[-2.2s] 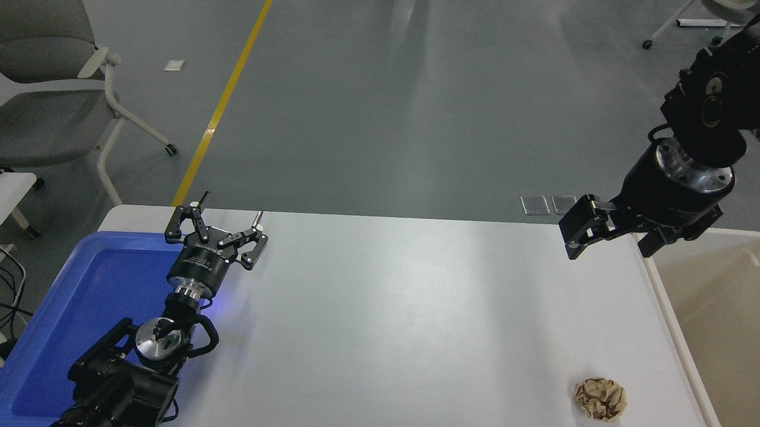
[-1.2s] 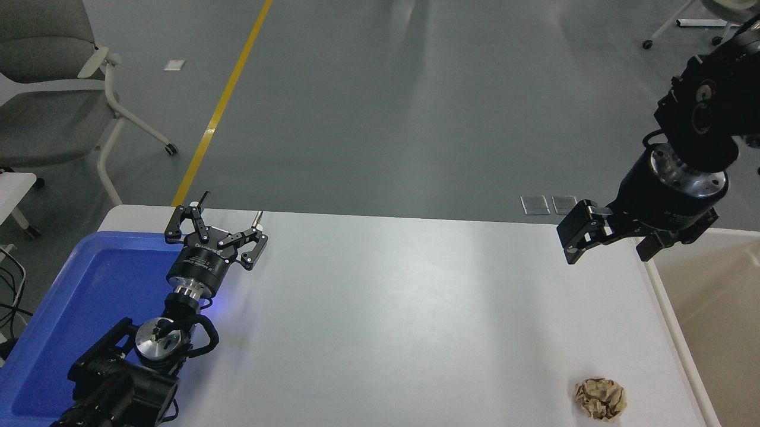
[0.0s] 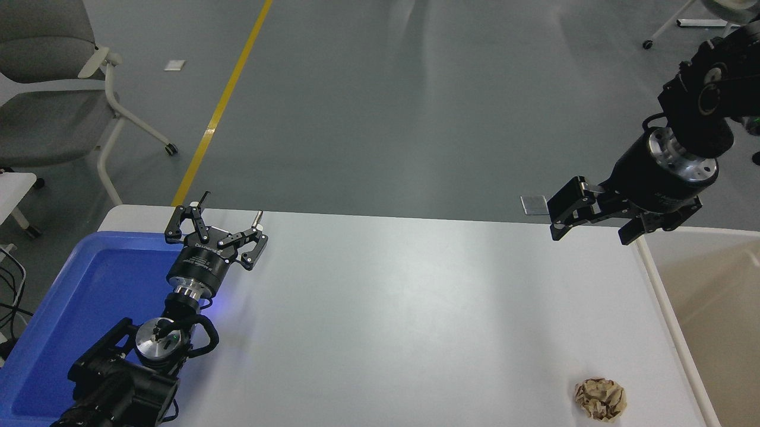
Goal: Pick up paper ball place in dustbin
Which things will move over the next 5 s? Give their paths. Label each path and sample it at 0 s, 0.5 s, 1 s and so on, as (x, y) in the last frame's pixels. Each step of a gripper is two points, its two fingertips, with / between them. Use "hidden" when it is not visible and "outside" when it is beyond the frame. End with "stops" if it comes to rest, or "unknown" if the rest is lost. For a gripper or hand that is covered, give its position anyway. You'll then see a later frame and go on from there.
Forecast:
crumpled brown paper ball: (600, 399) (600, 399) (600, 399) (600, 399) (600, 399) (600, 399) (599, 399) (599, 400) (603, 397) (617, 378) (636, 329)
right gripper: (555, 236)/(625, 241) (571, 259)/(638, 265) (607, 297)/(672, 302) (626, 342)/(687, 349) (615, 387)/(669, 393) (592, 394)/(617, 397) (579, 399)/(596, 397) (586, 406)/(595, 396) (601, 404)/(606, 393) (617, 384)/(619, 374) (635, 333)/(639, 325)

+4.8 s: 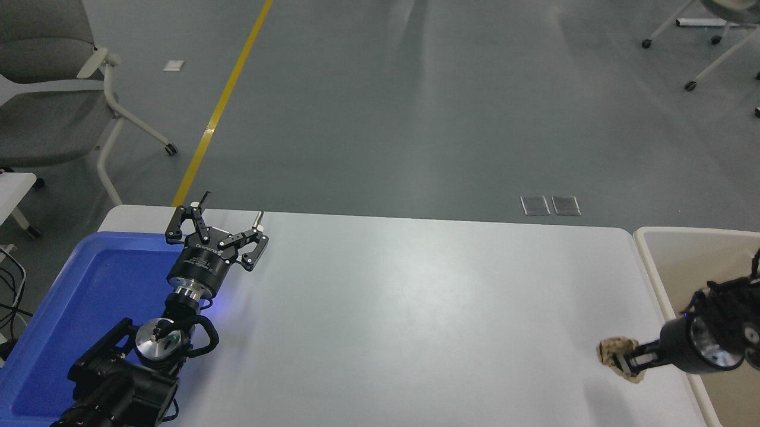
crumpled brown paper ball: (621, 358) (656, 289) (681, 242) (698, 229) (755, 230) hidden hidden (754, 318) (730, 349) hidden hidden
right gripper: (622, 364)/(625, 353) (652, 289)/(660, 285) (678, 235)/(681, 244) (696, 219)/(700, 233) outside outside outside (734, 306)/(753, 325) (725, 321)/(748, 360) (719, 286)/(754, 373) outside

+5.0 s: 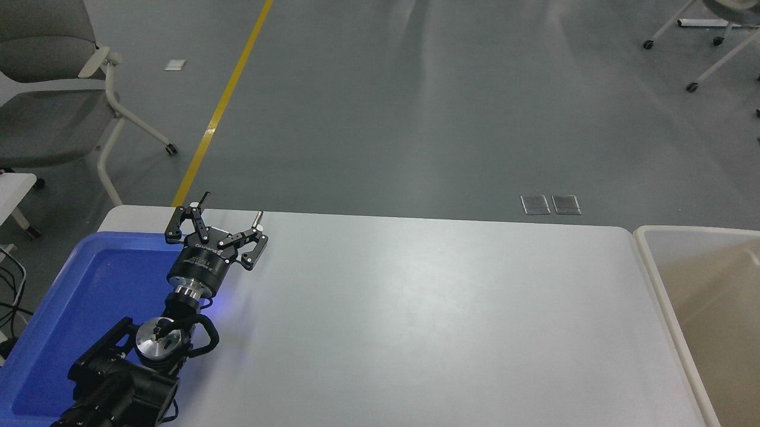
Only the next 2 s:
right gripper: outside (736, 56)/(758, 36) (687, 72)/(728, 27) (643, 136)/(685, 93) (609, 191)/(658, 159)

